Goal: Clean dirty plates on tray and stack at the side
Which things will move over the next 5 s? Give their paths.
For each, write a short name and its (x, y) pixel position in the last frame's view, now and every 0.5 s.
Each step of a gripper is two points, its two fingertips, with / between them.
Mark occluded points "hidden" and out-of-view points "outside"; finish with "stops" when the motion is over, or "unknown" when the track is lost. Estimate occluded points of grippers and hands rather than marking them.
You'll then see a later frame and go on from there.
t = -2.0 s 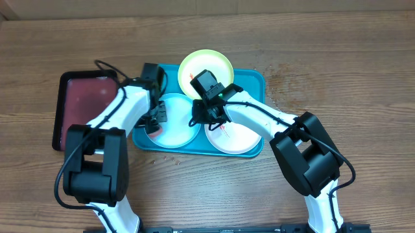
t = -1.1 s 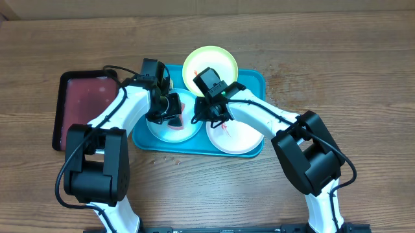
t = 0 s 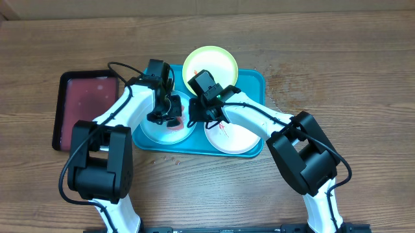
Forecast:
light blue plate: (167, 117) (167, 116) (168, 116) (167, 118) (166, 120) (165, 121) (167, 122) (166, 121) (176, 106) (174, 85) (185, 69)
pink and green sponge: (176, 120) (154, 118) (172, 113) (169, 115) (167, 117) (164, 119) (160, 134) (148, 104) (104, 99) (90, 103) (87, 104)
robot's left gripper: (170, 116)/(170, 115) (153, 109)/(153, 109) (175, 108)/(175, 108) (172, 123)/(172, 123) (146, 113)/(146, 113) (167, 114)/(168, 114) (156, 129)/(156, 129) (145, 97)/(146, 97) (98, 92)/(98, 91) (80, 98)/(80, 97) (80, 97)/(80, 97)
robot's right gripper: (200, 116)/(200, 116) (199, 116)/(199, 116) (199, 117)/(199, 117) (198, 118)/(198, 118) (196, 119)/(197, 119) (197, 119)/(197, 119) (197, 119)/(197, 119) (197, 117)/(197, 117) (204, 98)/(204, 98) (195, 76)/(195, 76) (197, 55)/(197, 55)

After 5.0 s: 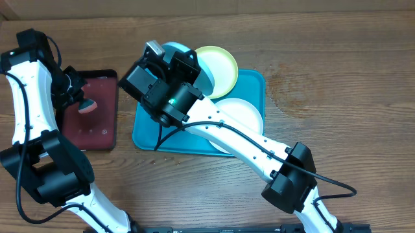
light blue plate: (185, 69) (188, 64) (198, 80) (283, 64) (302, 82) stops
yellow plate: (210, 72) (210, 72) (210, 72) (210, 72) (210, 72) (210, 72) (210, 72) (209, 71) (200, 80) (180, 98) (176, 103)
pink and green sponge: (87, 104) (87, 104) (88, 104) (92, 103) (92, 103) (94, 102) (95, 101) (99, 99) stops
robot's left gripper: (80, 97)/(80, 97) (80, 97)/(80, 97) (81, 98)/(81, 98) (85, 96)/(86, 96) (86, 96)/(86, 95) (87, 94)/(87, 94) (90, 93)/(91, 93) (94, 92)/(94, 91) stops
robot's right gripper: (197, 55)/(197, 55) (196, 52)/(196, 52) (230, 65)/(230, 65) (318, 70)/(318, 70) (327, 88)/(335, 91) (315, 60)/(331, 67) (239, 44)/(255, 42) (226, 67)/(238, 63) (228, 69)/(229, 69) (203, 89)/(203, 89) (203, 95)/(207, 93)

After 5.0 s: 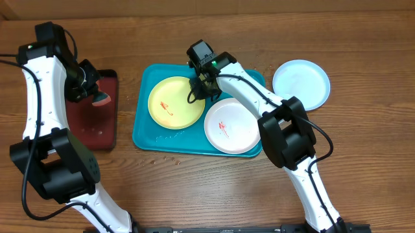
pink and green sponge: (101, 97) (121, 93) (161, 91) (167, 99) (159, 102) (172, 104) (163, 112) (163, 111) (164, 111) (167, 110) (175, 108)
robot's left gripper: (95, 90)/(95, 90) (118, 85)/(118, 85) (159, 83)/(160, 83) (173, 96)/(173, 96) (155, 96)/(155, 96) (174, 99)/(174, 98) (156, 107)/(157, 107) (173, 98)/(174, 98) (179, 109)/(179, 109) (152, 95)/(152, 95) (175, 92)/(175, 92)
robot's right gripper: (203, 95)/(207, 93) (205, 99)/(205, 99) (208, 105)/(208, 105) (208, 104)/(208, 104) (208, 104)/(208, 104) (209, 104)/(209, 104) (207, 106)/(208, 106) stops

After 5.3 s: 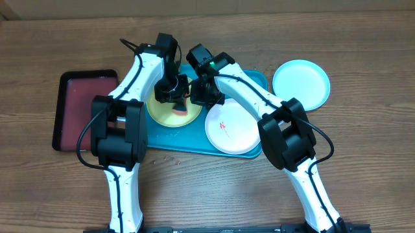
yellow plate: (174, 101) (174, 101) (174, 101) (174, 101) (174, 101) (173, 101) (177, 97) (182, 90) (185, 75) (190, 68) (190, 64)
pink and green sponge: (180, 107) (160, 101) (172, 107) (165, 110) (151, 97) (127, 94) (104, 96) (100, 104) (99, 111) stops
robot's left gripper: (178, 102)/(179, 102) (152, 95)/(152, 95) (178, 96)/(178, 96) (165, 106)/(165, 106) (154, 90)/(155, 90) (111, 84)/(111, 84) (106, 87)/(106, 87) (87, 93)/(87, 93) (91, 104)/(91, 104) (85, 116)/(97, 105) (78, 106)/(91, 95)
robot's right gripper: (205, 105)/(205, 105) (205, 105)/(205, 105) (206, 105)/(206, 105) (206, 106)/(206, 106) (206, 105)/(206, 105) (204, 102)/(204, 102) (207, 88)/(207, 88) (205, 81)/(205, 81) (214, 64)/(214, 64) (211, 62)/(211, 62) (206, 51)/(206, 51)

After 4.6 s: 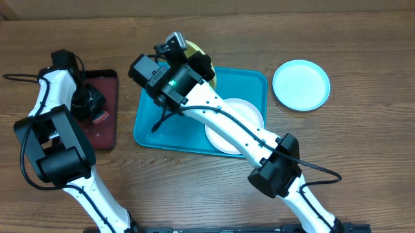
yellow plate: (191, 67) (189, 63) (205, 82) (286, 62) (314, 74) (305, 81) (301, 84) stops
robot's left gripper: (84, 116)/(96, 105) (78, 106)/(91, 95) (83, 104)/(87, 101) (82, 117)/(98, 102) (81, 117)/(98, 102) (84, 112)/(94, 103) (87, 111)/(91, 108) (85, 116)/(92, 109) (74, 123)/(94, 104) (78, 119)/(91, 108) (73, 121)/(94, 102)
robot's right gripper: (211, 60)/(211, 60) (202, 55)/(202, 55) (230, 66)/(230, 66) (320, 64)/(320, 64) (345, 84)/(345, 84) (315, 86)/(333, 93) (284, 86)/(302, 90) (267, 88)/(286, 90) (250, 102)/(267, 98) (250, 115)/(263, 111) (253, 117)/(261, 114)

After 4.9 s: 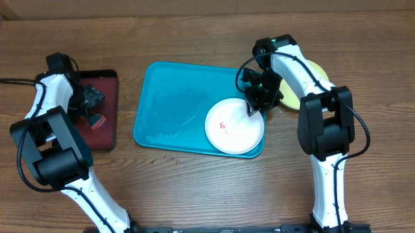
white plate: (235, 126) (233, 126) (222, 119) (211, 113) (203, 103) (200, 102) (200, 102) (199, 102) (195, 105) stops
pink and green sponge: (96, 120) (96, 120) (97, 120) (97, 120) (98, 121) (98, 121) (99, 120) (100, 119) (99, 119) (91, 111) (96, 100)
robot's left gripper: (73, 121)/(94, 102) (73, 122)/(94, 102) (74, 121)/(95, 101) (81, 116)/(93, 105) (84, 126)/(104, 105) (87, 124)/(104, 106) (91, 119)/(100, 109) (90, 120)/(100, 110) (90, 114)/(91, 113) (83, 104)/(83, 104) (78, 104)/(78, 104)
robot's right gripper: (252, 117)/(262, 114) (254, 115)/(259, 113) (243, 115)/(248, 113) (242, 113)/(242, 113) (232, 102)/(232, 102) (229, 103)/(229, 103) (229, 103)/(229, 103) (228, 103)/(228, 103) (224, 105)/(224, 105) stops

